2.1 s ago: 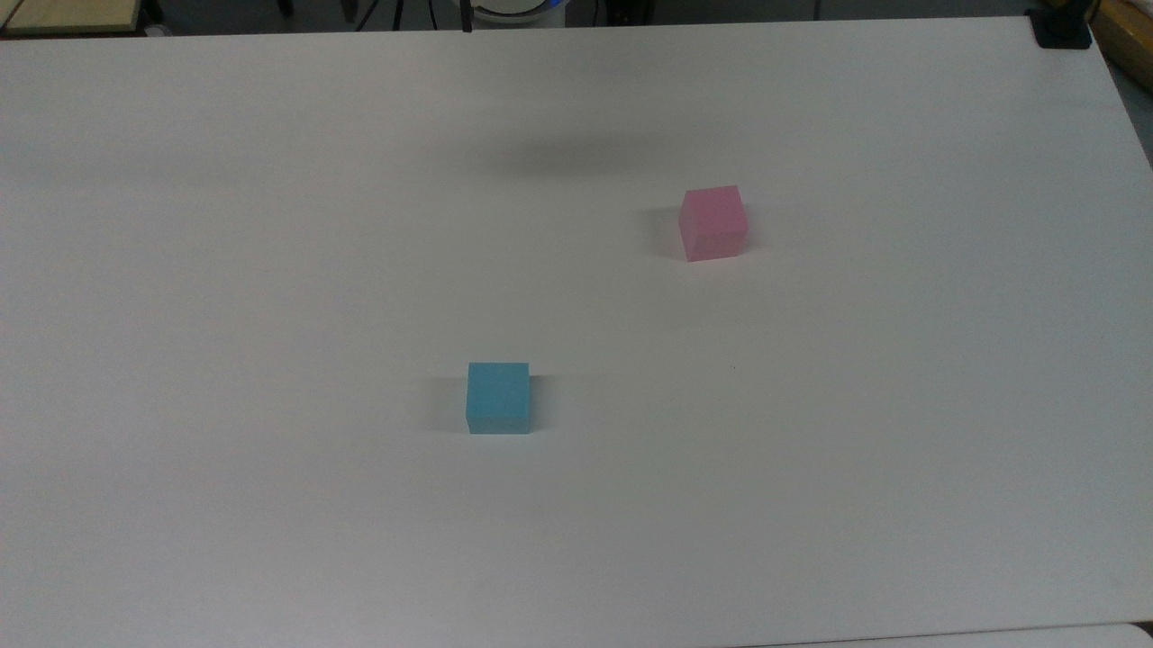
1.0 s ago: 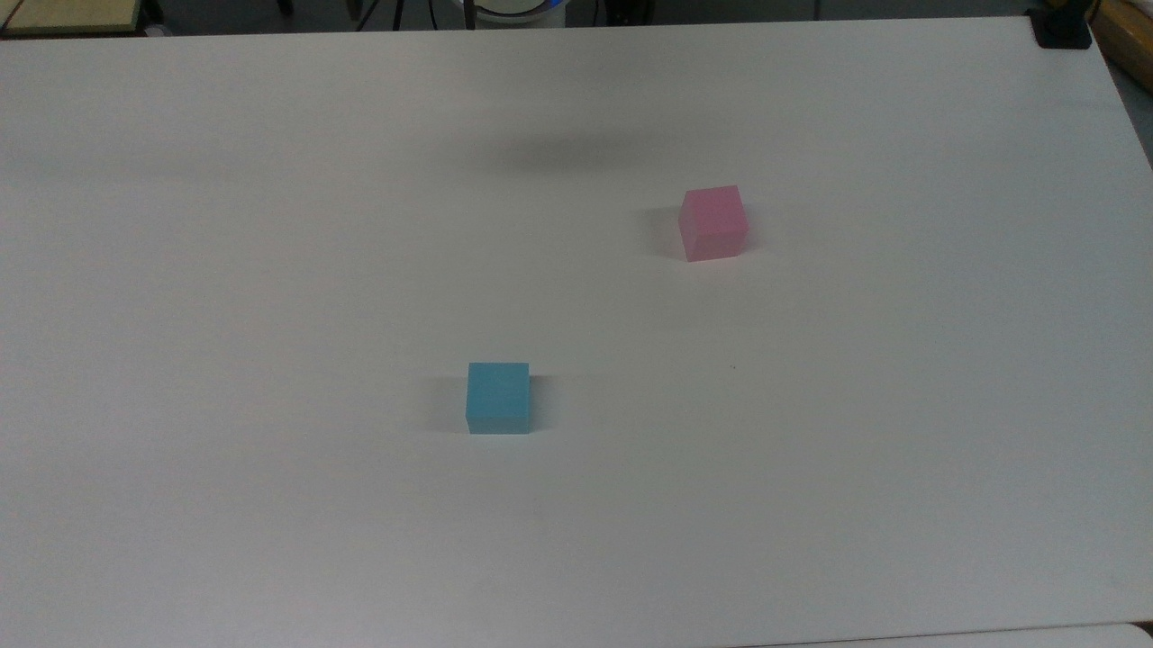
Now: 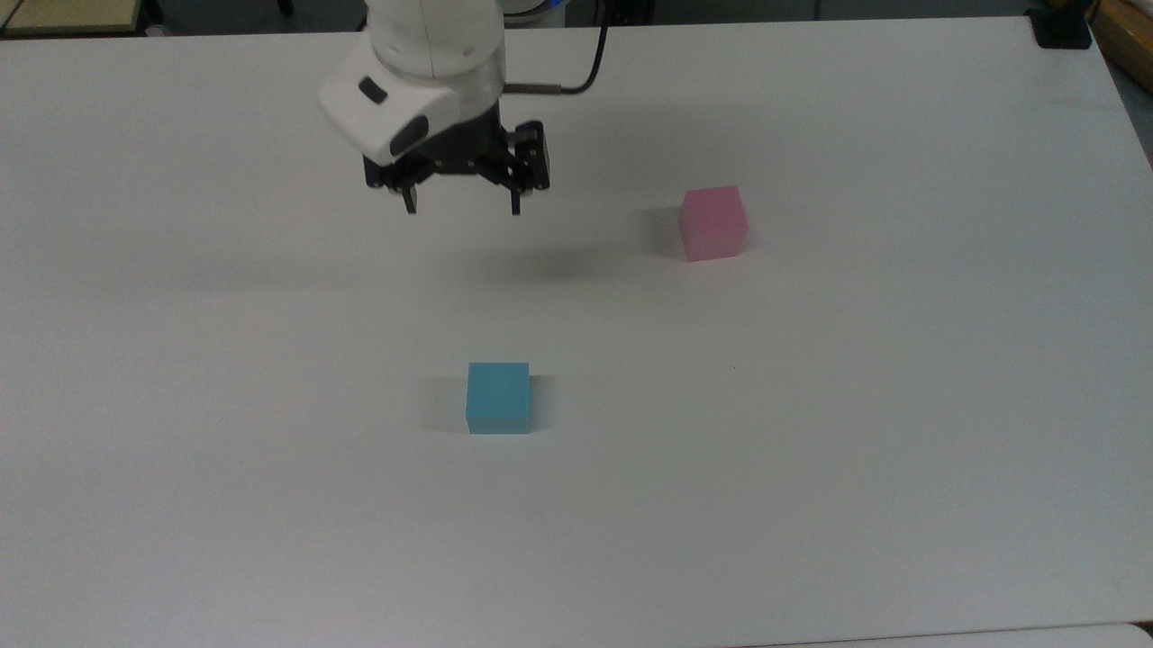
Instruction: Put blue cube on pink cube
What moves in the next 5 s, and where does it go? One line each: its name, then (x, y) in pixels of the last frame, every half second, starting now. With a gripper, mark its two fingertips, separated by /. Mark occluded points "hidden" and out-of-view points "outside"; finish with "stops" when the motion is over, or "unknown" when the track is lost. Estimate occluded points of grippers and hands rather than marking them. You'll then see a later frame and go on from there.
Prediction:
blue cube: (499, 398) (499, 398) (499, 398) (500, 398) (507, 401) (506, 394) (486, 344) (454, 272) (450, 253) (521, 232) (661, 163)
robot gripper: (411, 212)/(515, 214) (437, 329)/(533, 328) (452, 372)/(543, 369) (463, 392)/(550, 390) (474, 397)/(543, 396) (473, 392)/(538, 391) (450, 341)/(522, 343) (416, 267)/(494, 272) (409, 247)/(489, 252) (479, 226)/(561, 228) (620, 158)/(701, 150)

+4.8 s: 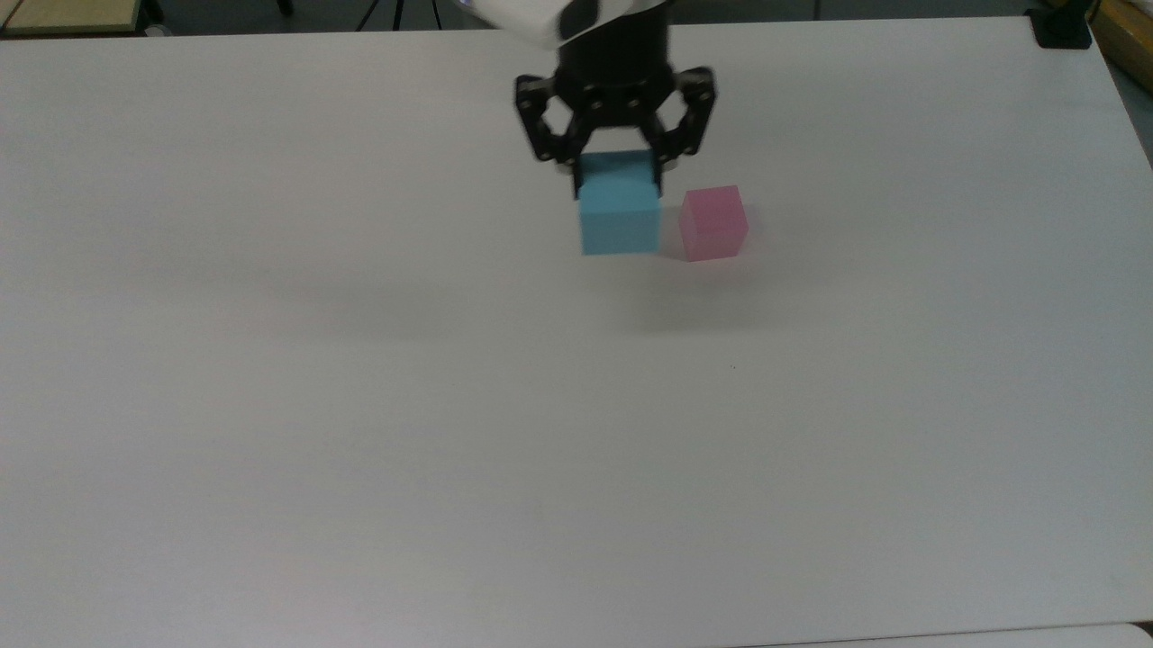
blue cube: (620, 203) (716, 109) (726, 39) (728, 76) (727, 140) (724, 177) (731, 182) (728, 183) (730, 187) stops
robot gripper: (576, 198)/(659, 194) (678, 105)/(758, 91) (691, 34)/(767, 18) (695, 72)/(766, 60) (697, 138)/(762, 125) (696, 176)/(758, 164) (704, 181)/(764, 169) (703, 183)/(762, 169) (704, 187)/(764, 173) (688, 190)/(765, 179) (684, 181)/(771, 172)

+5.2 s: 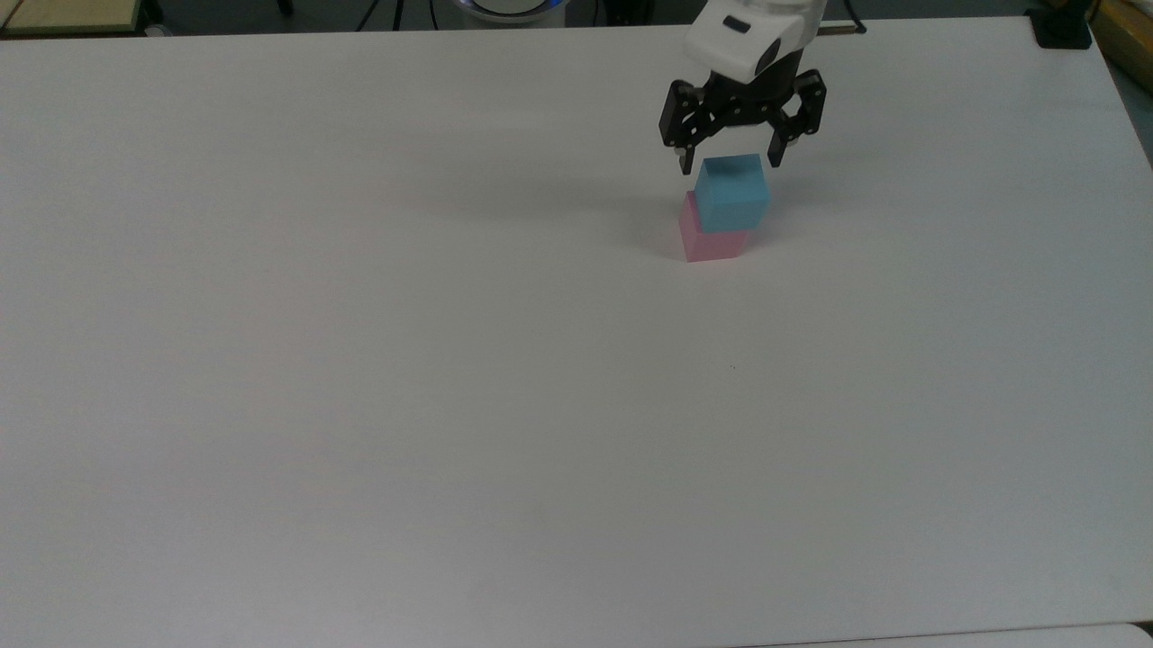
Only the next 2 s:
robot gripper: (686, 175)/(775, 166) (680, 107)/(778, 105) outside (382, 4)/(501, 13) (363, 6)/(480, 17)

